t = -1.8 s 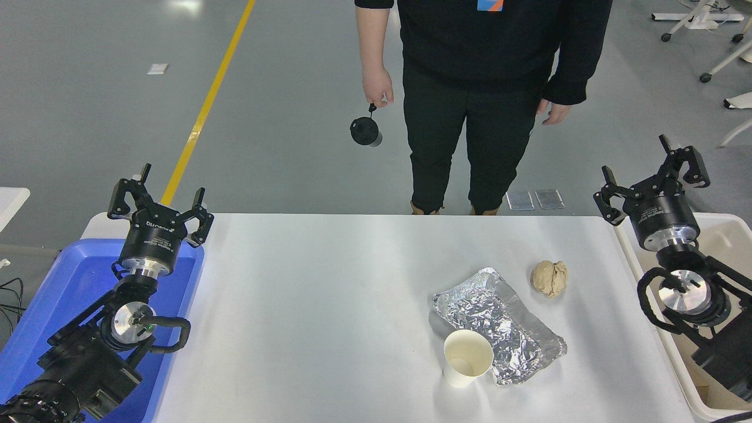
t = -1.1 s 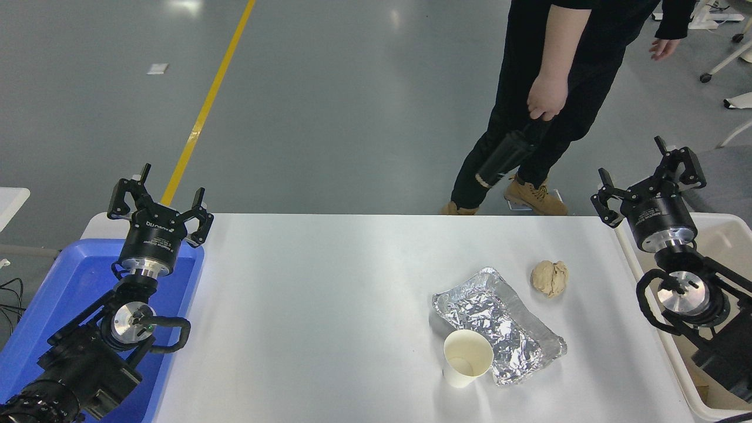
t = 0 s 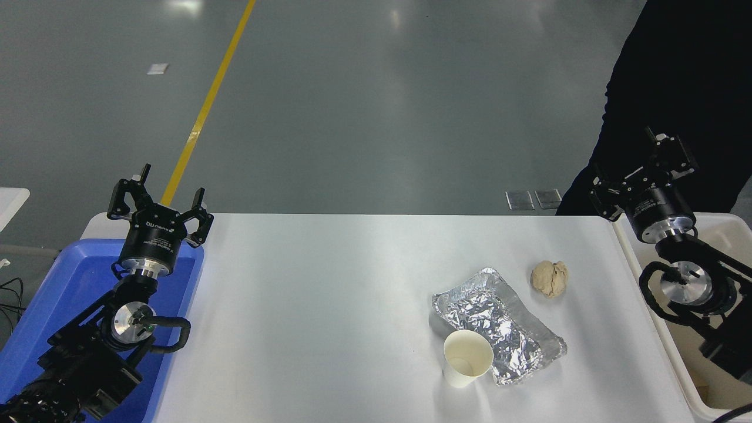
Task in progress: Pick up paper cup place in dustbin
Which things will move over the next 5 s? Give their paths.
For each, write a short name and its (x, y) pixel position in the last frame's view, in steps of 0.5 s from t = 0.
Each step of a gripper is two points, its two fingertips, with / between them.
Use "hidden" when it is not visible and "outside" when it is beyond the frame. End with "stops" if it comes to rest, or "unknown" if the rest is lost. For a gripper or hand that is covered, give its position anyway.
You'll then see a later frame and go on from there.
white paper cup: (468, 357) (468, 357) (468, 357) (468, 357) (468, 357) (468, 357) (468, 357) (468, 357) (468, 357) (458, 347) (444, 321)
robot's right gripper: (643, 131)/(596, 165) (596, 117)/(581, 164) (541, 107)/(568, 144) (465, 132)/(510, 160) (429, 200)/(482, 219) (447, 262)/(501, 272) (476, 306)/(528, 310) (476, 338)/(526, 343) (485, 351)/(511, 354) (484, 351)/(484, 351) (470, 324)/(470, 324)

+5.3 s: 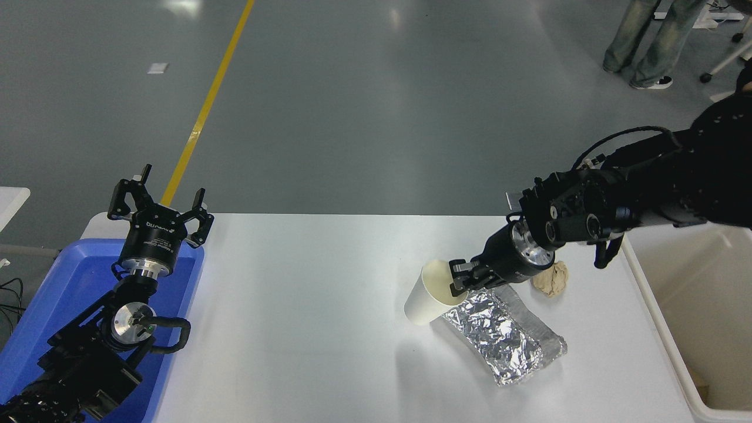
white paper cup: (432, 293) (429, 206) (441, 154) (483, 125) (594, 115) (686, 161) (719, 217) (721, 277) (718, 296) hidden hidden
robot's right gripper: (457, 285)/(457, 285) (456, 203)/(456, 203) (473, 151)/(473, 151) (514, 122)/(514, 122) (632, 128)/(632, 128) (710, 177)/(710, 177) (740, 239)/(740, 239) (739, 295)/(739, 295) (714, 295)/outside (705, 230)/(745, 267) (621, 143)/(665, 169)

